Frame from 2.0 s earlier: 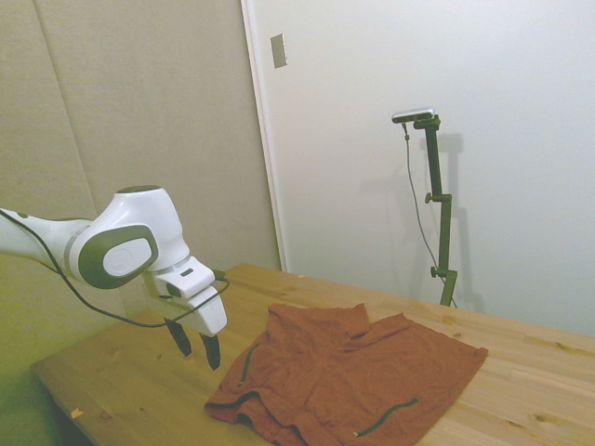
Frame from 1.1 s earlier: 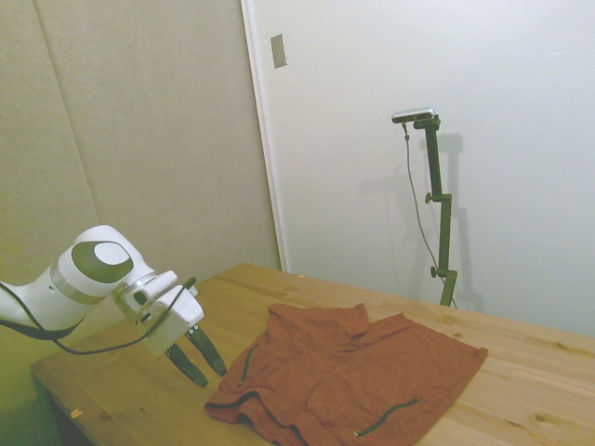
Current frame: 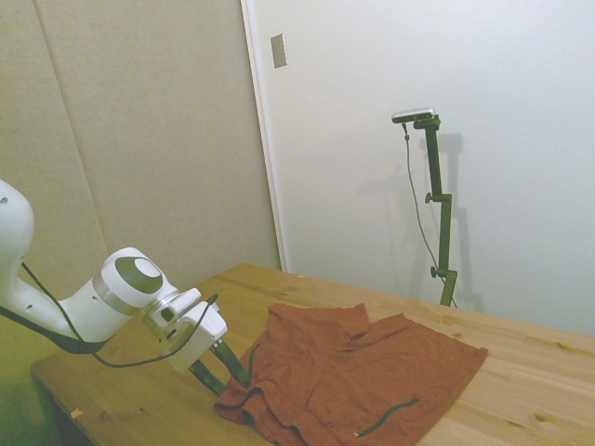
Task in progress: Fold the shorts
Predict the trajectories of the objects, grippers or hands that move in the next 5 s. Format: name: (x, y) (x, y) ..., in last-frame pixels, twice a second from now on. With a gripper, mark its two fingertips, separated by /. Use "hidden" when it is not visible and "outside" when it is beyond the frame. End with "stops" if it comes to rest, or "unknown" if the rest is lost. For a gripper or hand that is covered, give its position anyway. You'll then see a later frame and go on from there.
rust-orange shorts: (349, 376) (350, 376) (350, 376) (346, 375) (344, 374) (346, 374) (353, 377) (359, 381) stops
gripper: (245, 383)/(228, 395) (246, 384)/(232, 393) (239, 387)/(232, 391) (231, 383)/(230, 383) (223, 362)/(223, 362) (237, 339)/(237, 339) (285, 359)/(285, 359) (330, 408)/(330, 408) (349, 439)/(344, 431) outside/(340, 434) outside/(320, 424)

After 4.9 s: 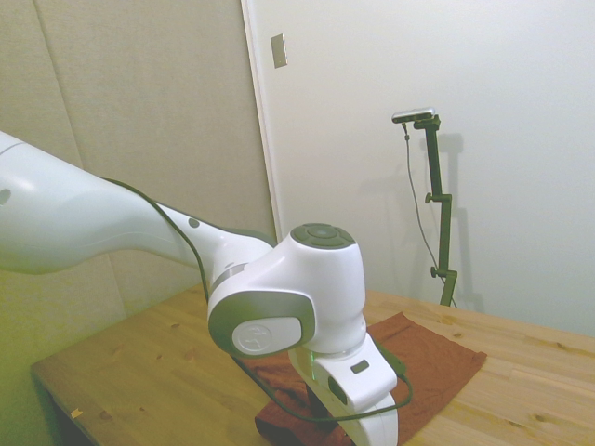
gripper: outside/(326, 430) (311, 383)/(281, 368) (267, 335)/(244, 349) (251, 340)/(229, 359) (262, 347)/(238, 364) (276, 345)/(253, 360) (280, 348)/(259, 362) (275, 356)/(264, 363) (271, 360)/(269, 361) (287, 333)/(287, 333) (348, 321)/(348, 321)

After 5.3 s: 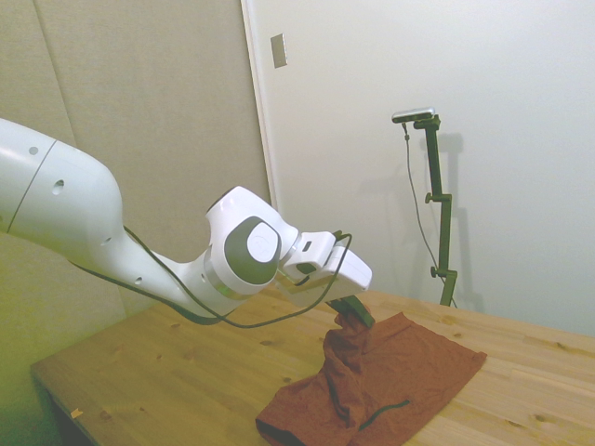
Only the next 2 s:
rust-orange shorts: (377, 386) (379, 386) (396, 389) (406, 393) (407, 394)
gripper: (370, 323)/(370, 323) (410, 330)/(410, 330) (467, 340)/(467, 340) (489, 343)/(481, 341) (432, 371)/(408, 360)

